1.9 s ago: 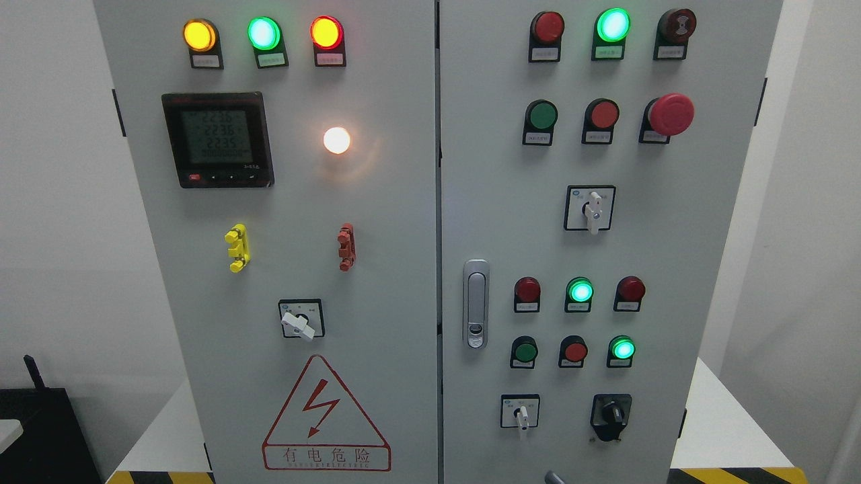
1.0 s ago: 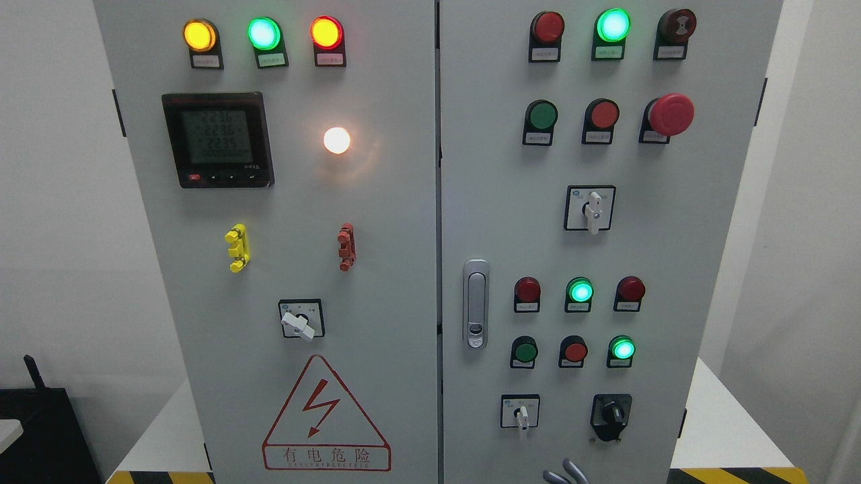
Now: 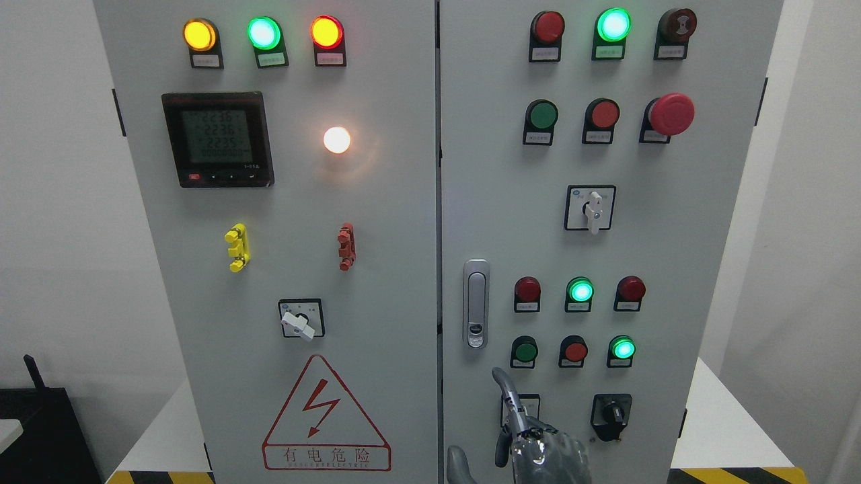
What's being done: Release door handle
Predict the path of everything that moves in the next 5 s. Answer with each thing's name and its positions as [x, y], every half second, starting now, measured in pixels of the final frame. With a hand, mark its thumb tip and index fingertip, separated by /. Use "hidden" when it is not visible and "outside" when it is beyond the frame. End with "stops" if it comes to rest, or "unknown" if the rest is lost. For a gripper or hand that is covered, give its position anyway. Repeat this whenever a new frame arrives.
five-fingered robot hand: [455, 449]/[496, 371] [445, 429]/[481, 355] [439, 415]/[473, 345] [440, 412]/[474, 343] [443, 408]/[476, 340] stops

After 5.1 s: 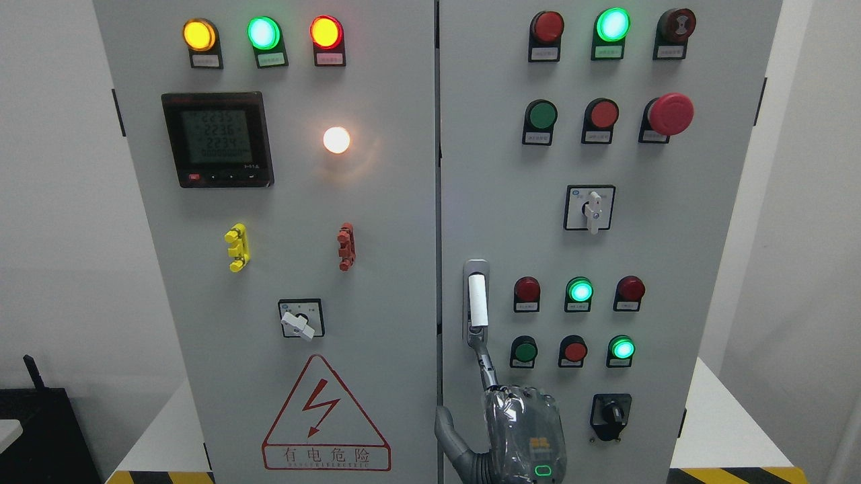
five-fingered robot hand: [441, 407]/[475, 336] [441, 409]/[475, 339] [441, 411]/[475, 342] [445, 405]/[479, 365] [449, 399]/[482, 389] [453, 381]/[493, 400] [453, 357]/[497, 386] [451, 338]/[497, 370] [453, 333]/[498, 364] [456, 330]/[499, 360] [459, 327]/[503, 358]

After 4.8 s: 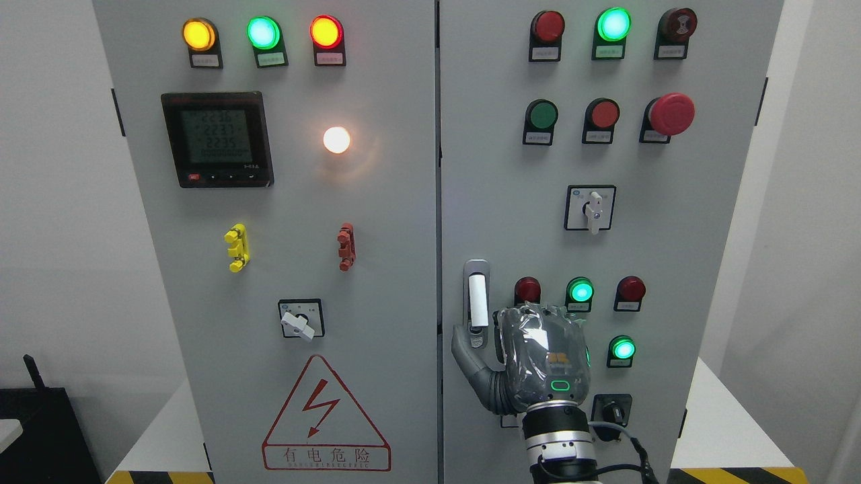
silver door handle lever: [478, 300] [479, 299] [480, 299] [483, 298] [488, 297] [490, 295] [491, 294] [493, 293] stops
five-fingered robot hand: [457, 328]/[500, 358] [463, 325]/[506, 358] [468, 322]/[511, 359] [475, 321]/[518, 358] [492, 323]/[531, 356] [504, 320]/[541, 356] [507, 315]/[544, 355] [509, 312]/[547, 347] stops

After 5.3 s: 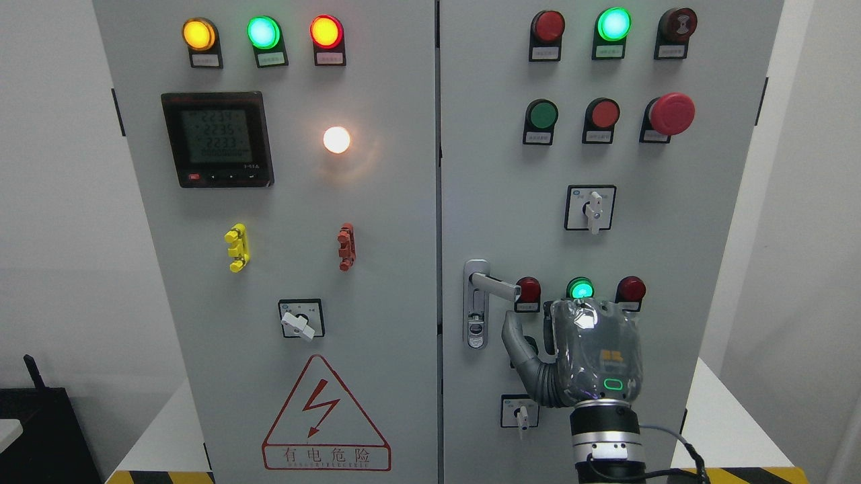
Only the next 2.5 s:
five-fingered robot hand: [511, 313]/[550, 351] [527, 355]/[564, 375] [577, 360]/[597, 332] [612, 355]/[650, 273] stops

